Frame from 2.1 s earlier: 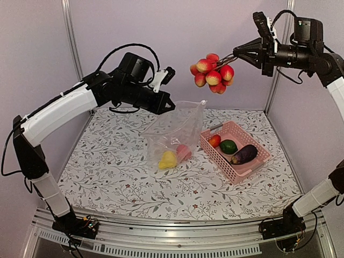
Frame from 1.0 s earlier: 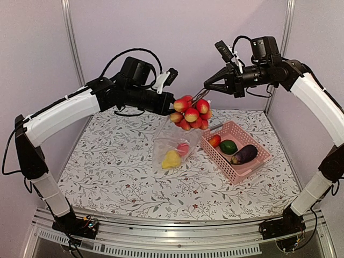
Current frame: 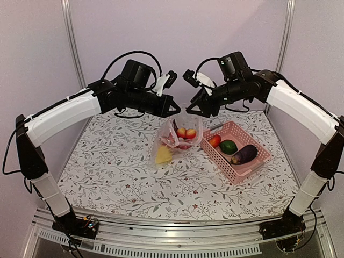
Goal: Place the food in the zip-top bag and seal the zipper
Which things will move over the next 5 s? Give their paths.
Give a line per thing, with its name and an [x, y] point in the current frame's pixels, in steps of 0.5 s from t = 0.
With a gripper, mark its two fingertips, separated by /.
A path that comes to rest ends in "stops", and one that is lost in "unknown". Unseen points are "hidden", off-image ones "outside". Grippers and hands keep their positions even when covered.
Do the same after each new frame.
clear zip-top bag: [177, 137] [173, 137] [171, 137] [169, 138] [167, 141] [166, 142] [166, 143] [165, 140] [161, 137] stops
bunch of red lychees: [178, 137] [168, 150] [166, 151] [165, 153] [164, 155] [163, 161] [163, 165] [161, 161] [158, 156] stops
yellow pear: [163, 155] [154, 157] [154, 157] [154, 161] [154, 167] [153, 172] [153, 176] [152, 173] [148, 166] stops
red apple: [182, 146] [178, 152] [176, 152] [176, 152] [177, 152] [179, 159] [181, 163] [178, 160] [173, 154] stops
robot's left gripper: [179, 111]/[179, 111] [174, 111]/[174, 111] [173, 113]/[173, 113] [172, 115]/[172, 115] [165, 106]/[165, 106] [160, 105]/[160, 105] [159, 105]/[159, 105] [158, 104]/[158, 104] [157, 104]/[157, 104] stops
robot's right gripper: [187, 112]/[191, 104] [200, 121]/[201, 110] [187, 150]/[185, 135] [181, 145]/[180, 141] [173, 124]/[173, 124] [170, 123]/[170, 122] [177, 124]/[177, 118] [214, 119]/[214, 109] [240, 151]/[240, 136] [244, 158]/[242, 141] [245, 160]/[242, 144]

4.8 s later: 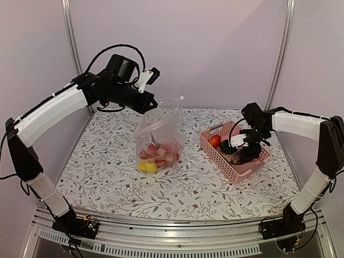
purple eggplant: [244, 155] [245, 156] [246, 147] [229, 103] [193, 83] [169, 98] [164, 124] [161, 149] [161, 149] [160, 149] [160, 143]
robot's left gripper: [156, 106]/[156, 106] [155, 106]/[155, 106] [155, 106]/[155, 106] [156, 105]/[156, 105] [161, 106]/[161, 106] [161, 105]/[161, 105] [158, 104]/[158, 104] [159, 104]/[159, 104] [157, 104]/[158, 104] [152, 111]/[152, 111] [153, 89]/[153, 89]
robot's right gripper: [245, 159]/[242, 142] [245, 163]/[242, 148] [245, 153]/[242, 141] [227, 107]/[227, 93] [194, 84]/[190, 70] [169, 102]/[165, 91] [169, 110]/[166, 95] [166, 128]/[163, 110] [171, 138]/[168, 127] [168, 129]/[168, 129] [164, 114]/[164, 114]

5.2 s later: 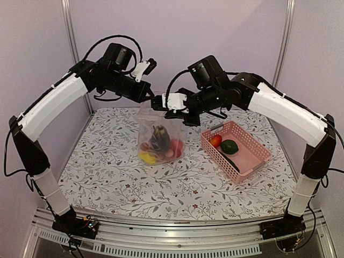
purple eggplant: [160, 140] [162, 144] [164, 144] [162, 145] [155, 146] stops
green avocado: [229, 147] [229, 147] [229, 147] [229, 147] [229, 147] [229, 147] [229, 147] [229, 147] [229, 147] [231, 142] [215, 118]
yellow pear: [147, 157] [151, 162] [152, 161] [149, 154] [145, 148] stops
red apple: [175, 147] [179, 152] [181, 153] [179, 150] [171, 149] stops
robot's left gripper: [153, 97]/[153, 97] [154, 102]/[154, 102] [157, 105]/[157, 105] [156, 96]/[156, 96] [155, 105]/[155, 105] stops
robot's right gripper: [166, 118]/[166, 117] [168, 124]/[167, 124] [169, 128]/[169, 121] [178, 116]/[178, 102] [226, 111]/[230, 104] [233, 129]/[240, 122] [230, 141]/[237, 134] [229, 147]/[235, 140] [228, 151]/[234, 145] [231, 146]/[236, 141] [218, 124]/[221, 116]

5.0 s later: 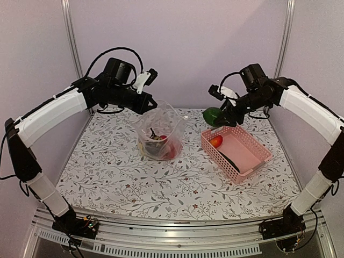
green avocado: [214, 117] [183, 113] [165, 119] [162, 129] [162, 136] stops
green cucumber: [228, 162] [228, 162] [228, 162] [228, 162] [228, 162] [228, 162] [228, 162] [228, 162] [229, 160] [232, 158] [232, 138]
robot's right gripper: [215, 123]/[219, 114] [186, 115]/[186, 101] [165, 129]/[166, 114] [163, 130]/[166, 111] [168, 141]/[167, 123] [199, 135]/[200, 119] [226, 134]/[230, 125] [226, 154]/[231, 147] [225, 161]/[231, 154] [230, 158]/[233, 154] [231, 137]/[235, 133]

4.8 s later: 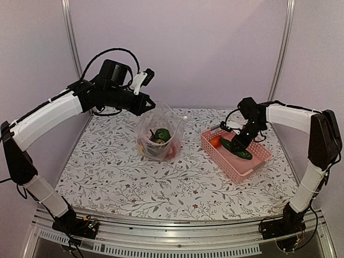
green cucumber: [235, 149] [226, 115] [190, 104] [162, 111] [153, 121] [160, 133] [163, 137] [165, 140] [166, 142] [168, 145] [168, 145]
robot's left gripper: [155, 106]/[155, 106] [155, 106]/[155, 106] [155, 106]/[155, 106] [155, 106]/[155, 106] [154, 107]/[154, 107] [154, 107]/[154, 107] [155, 107]/[155, 107] [152, 108]/[156, 110] [143, 113]/[143, 113] [148, 113]/[148, 113] [150, 111]/[150, 111]
robot's right gripper: [233, 150]/[236, 146] [224, 118]/[226, 113] [190, 109]/[190, 101] [159, 117]/[158, 108] [153, 122]/[153, 113] [161, 132]/[160, 117] [161, 150]/[158, 133] [159, 148]/[159, 148] [158, 143]/[157, 142] [171, 127]/[170, 114] [223, 118]/[226, 112]

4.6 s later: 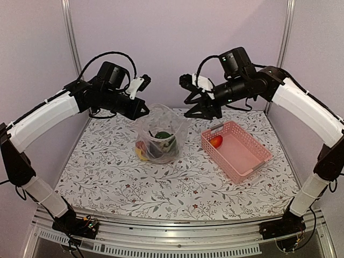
red-orange mango: [216, 142] [216, 142] [216, 142] [216, 142] [218, 143] [216, 141] [217, 141] [230, 147] [242, 153] stops
robot's right gripper: [186, 116]/[186, 104] [225, 118]/[229, 112] [221, 131]/[226, 127] [213, 131]/[219, 127] [220, 140]/[227, 134] [236, 139]/[243, 132] [221, 128]/[228, 122] [212, 140]/[220, 134] [232, 149]/[241, 142] [237, 151]/[241, 141] [239, 156]/[239, 145]

